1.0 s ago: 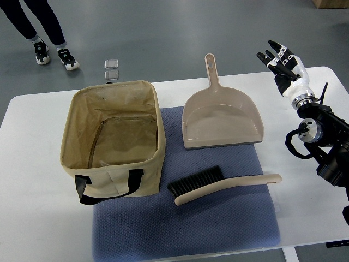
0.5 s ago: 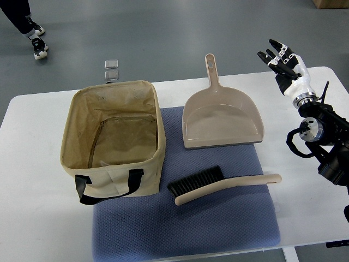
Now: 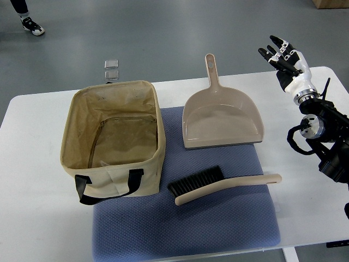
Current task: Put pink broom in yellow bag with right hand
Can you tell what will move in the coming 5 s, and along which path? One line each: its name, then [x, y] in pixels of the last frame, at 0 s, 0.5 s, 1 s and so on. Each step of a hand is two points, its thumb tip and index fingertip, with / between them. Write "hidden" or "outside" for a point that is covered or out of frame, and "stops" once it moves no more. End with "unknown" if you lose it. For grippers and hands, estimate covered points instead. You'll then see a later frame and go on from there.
pink hand broom with black bristles: [219, 185] [219, 185] [219, 185] [219, 185] [219, 185] [219, 185] [219, 185] [219, 185] [219, 185] [219, 185] [219, 176]
white and black robot hand: [266, 56]/[270, 37] [263, 54]/[267, 34] [246, 70]/[252, 39] [254, 123]/[241, 85] [283, 165]/[252, 133] [265, 177]/[233, 144] [254, 187]/[222, 154] [252, 188]/[222, 156] [254, 190]/[223, 159] [250, 187]/[231, 170] [248, 172]/[235, 160]

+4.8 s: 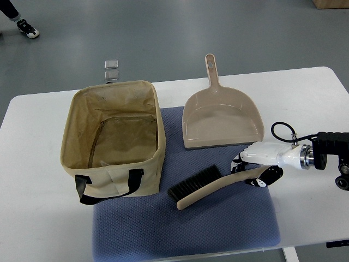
pink hand broom with black bristles: [218, 185] [222, 164] [226, 143] [234, 107] [216, 67] [165, 73] [129, 104] [125, 108] [122, 123] stops
white and black robot hand: [246, 182]/[232, 171] [252, 158]/[241, 144] [257, 134]/[249, 117] [266, 97]/[261, 76] [249, 58]/[244, 34] [196, 60]/[188, 38] [158, 86]/[145, 70] [154, 90]/[141, 75] [162, 94]/[143, 72] [183, 67]/[174, 35] [227, 50]/[228, 20]

